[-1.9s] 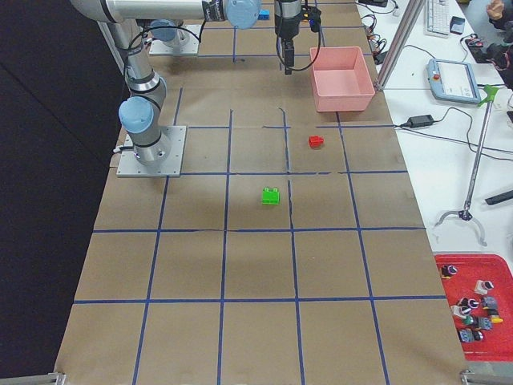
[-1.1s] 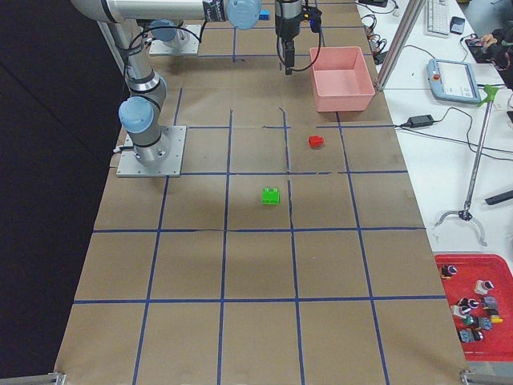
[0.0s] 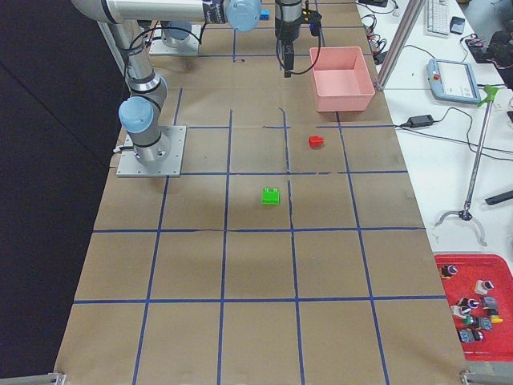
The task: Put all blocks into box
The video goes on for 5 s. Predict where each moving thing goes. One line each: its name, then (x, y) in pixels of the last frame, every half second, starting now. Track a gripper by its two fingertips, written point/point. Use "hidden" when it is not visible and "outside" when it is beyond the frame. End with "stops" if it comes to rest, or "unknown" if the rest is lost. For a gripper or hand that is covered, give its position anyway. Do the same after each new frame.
green block: (271, 196) (271, 196) (271, 196) (271, 196) (271, 196) (271, 196) (271, 196) (271, 196) (272, 197) (274, 194) (278, 188)
robot's left gripper: outside outside outside (269, 2)/(269, 10) (266, 10)/(267, 17) (264, 12)/(265, 19) (264, 12)/(264, 19) (264, 13)/(264, 19) (266, 11)/(266, 16) outside outside
robot's right gripper: (286, 62)/(288, 78) (282, 84)/(288, 102) (280, 102)/(283, 124) (277, 126)/(278, 147) (276, 152)/(274, 173) (274, 174)/(272, 194) (274, 183)/(271, 203) (272, 187)/(269, 206) (268, 189)/(265, 206) (267, 192)/(265, 201) (268, 186)/(268, 190)

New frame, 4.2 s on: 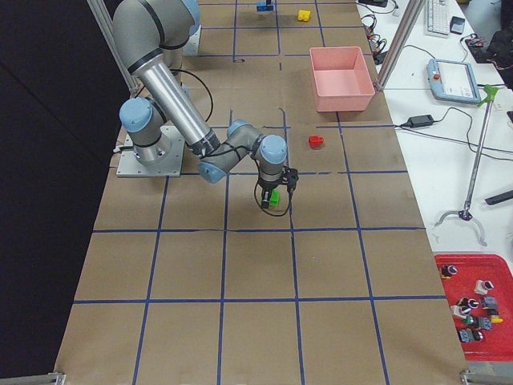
green block: (272, 197) (276, 191) (280, 185) (299, 169) (322, 140) (337, 105) (345, 89) hidden hidden hidden (324, 87)
blue block: (265, 6) hidden hidden hidden (334, 25) hidden hidden hidden (326, 71) stops
robot's left gripper: (270, 3)/(270, 9) outside outside (335, 6)/(336, 14) (336, 35)/(339, 42) (335, 46)/(340, 56) (338, 23)/(344, 33) outside/(336, 0) outside outside outside/(305, 4)
robot's right gripper: (267, 191)/(265, 204) (267, 191)/(266, 194) (269, 185)/(269, 188) (289, 175)/(289, 179) (320, 140)/(321, 143) (332, 103)/(333, 106) (342, 81)/(344, 84) (342, 57)/(344, 60) (334, 48)/(336, 51) (327, 44)/(336, 52) (324, 41)/(338, 55)

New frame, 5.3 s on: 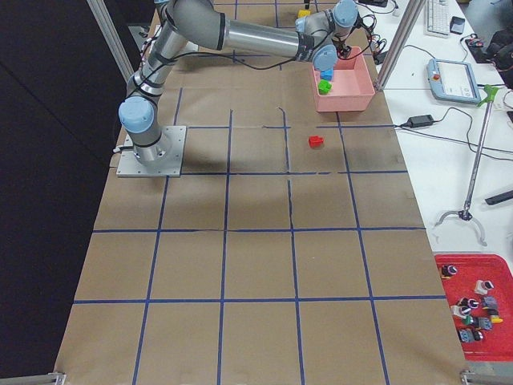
red block: (316, 141) (316, 141) (316, 141) (316, 141) (316, 141) (315, 141) (315, 140) (317, 137) (321, 127) (335, 97) (348, 71)
yellow block: (304, 15) hidden hidden hidden (313, 12) (327, 12) (337, 21) (338, 47) (340, 67) (343, 70) (346, 73)
robot's left gripper: (311, 1)/(308, 9) (310, 8)/(307, 16) (306, 14)/(303, 21) (305, 15)/(303, 21) (312, 5)/(310, 11) (329, 1)/(328, 7) (336, 24)/(340, 29) (334, 48)/(339, 54) (338, 46)/(346, 55) (333, 8)/(338, 18) outside/(309, 1)
robot's right gripper: (326, 43)/(341, 56) (337, 62)/(351, 78) (328, 103)/(337, 120) (318, 121)/(325, 137) (311, 127)/(316, 143) (310, 131)/(315, 148) (311, 134)/(315, 149) (311, 139)/(312, 146) (316, 130)/(318, 136) (332, 100)/(335, 107) (343, 64)/(347, 70)

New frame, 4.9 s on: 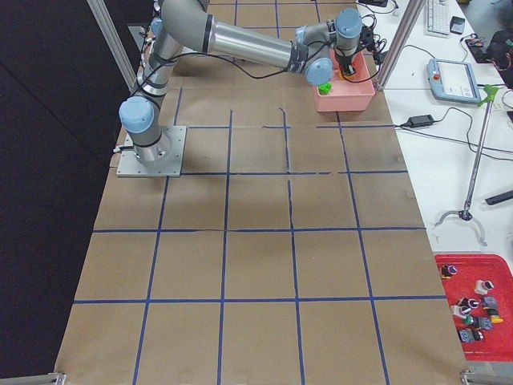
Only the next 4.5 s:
red block: (348, 71) (350, 67) (348, 68) (338, 84) stops
robot's left gripper: outside/(313, 2) outside outside stops
robot's right gripper: (342, 66)/(346, 73) (346, 59)/(350, 65) (341, 59)/(348, 68) (329, 61)/(338, 78) (311, 72)/(317, 91) (291, 57)/(298, 75) (267, 60)/(268, 77) (262, 67)/(261, 84) stops

